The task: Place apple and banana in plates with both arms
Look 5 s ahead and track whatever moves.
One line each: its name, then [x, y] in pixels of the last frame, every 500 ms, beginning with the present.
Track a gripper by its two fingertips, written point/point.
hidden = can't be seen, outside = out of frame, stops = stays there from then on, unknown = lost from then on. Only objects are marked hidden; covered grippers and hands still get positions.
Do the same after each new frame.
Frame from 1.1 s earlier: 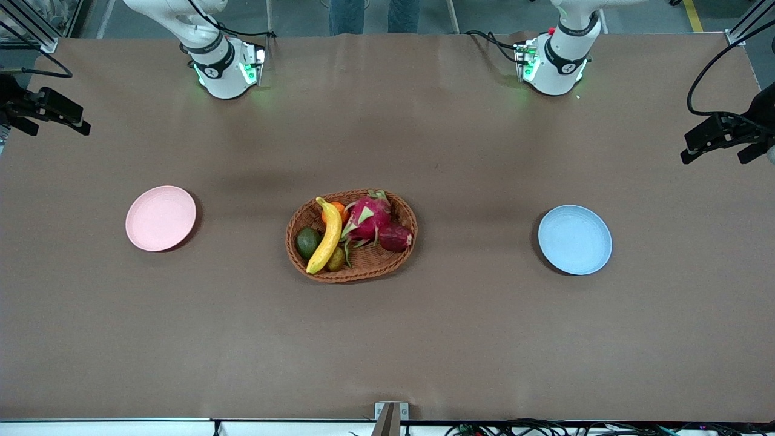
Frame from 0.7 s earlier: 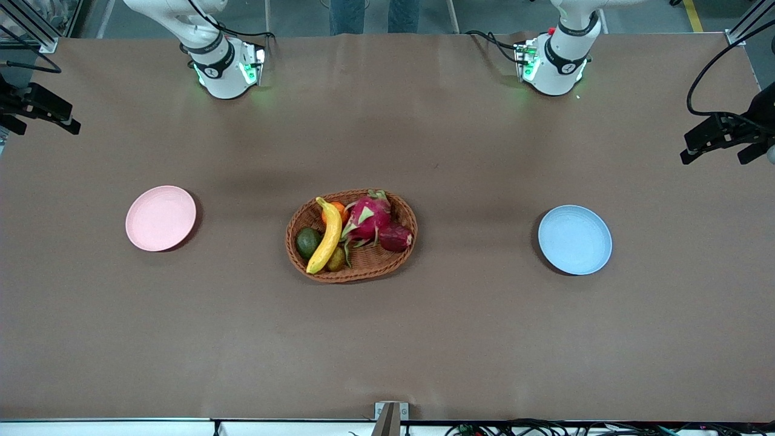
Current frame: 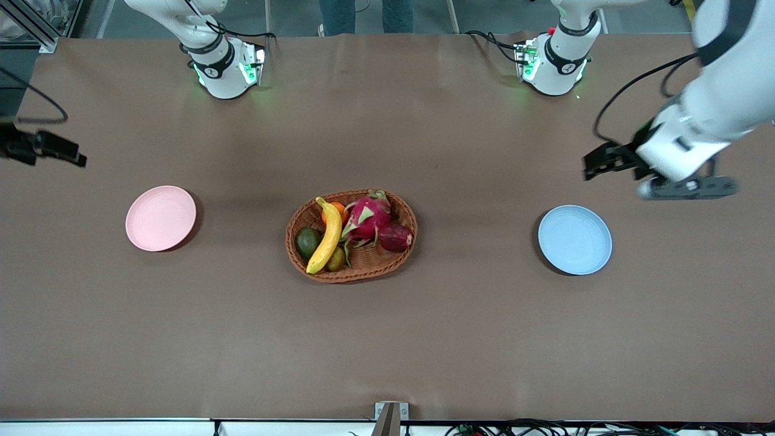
yellow banana: [327, 236] [327, 236] [327, 236] [327, 236] [328, 236] [327, 236] [306, 235] [239, 238] [171, 222] [157, 210] [164, 210]
dark red apple: [395, 239] [395, 239] [395, 239] [395, 239] [395, 239] [395, 239] [403, 239] [433, 242] [513, 233] [580, 219] [582, 220]
robot's left gripper: [588, 176]/[633, 176] [483, 212]/[519, 198] [425, 234]/[445, 203] [402, 240]/[406, 206] [401, 243]/[398, 211] [397, 252]/[395, 221] [393, 252]/[392, 227] [420, 259]/[421, 231] [506, 247]/[521, 222] [572, 227]/[597, 212] [571, 226]/[597, 217]
robot's right gripper: [38, 161]/[84, 163] [109, 201]/[151, 205] [248, 217]/[283, 232] [291, 228]/[319, 247] [312, 235]/[335, 254] [320, 241]/[332, 251] [310, 242]/[321, 251] [240, 251]/[254, 258] [168, 231]/[181, 233] [157, 217]/[166, 218] [164, 218]/[171, 217]

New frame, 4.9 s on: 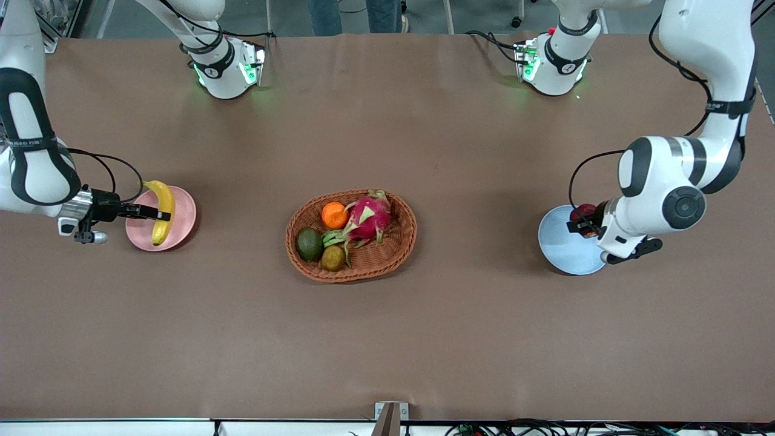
dark red apple: [584, 219] [580, 230] [584, 243] [594, 246] stops
robot's left gripper: [573, 225]/[599, 216] [567, 231]/[592, 222] [567, 237]/[597, 227] [582, 244]/[615, 234] [626, 219]/[667, 214] [669, 184]/[717, 179] [684, 171]/[737, 169] [681, 165]/[734, 163] stops
robot's right gripper: [163, 217]/[170, 217] [168, 220]/[175, 220] [150, 233]/[166, 231] [122, 232]/[151, 236] [67, 197]/[108, 205] [54, 198]/[98, 205] [68, 199]/[113, 205] [57, 173]/[103, 178] [47, 136]/[94, 142] [33, 124]/[80, 130] [34, 132]/[83, 135]

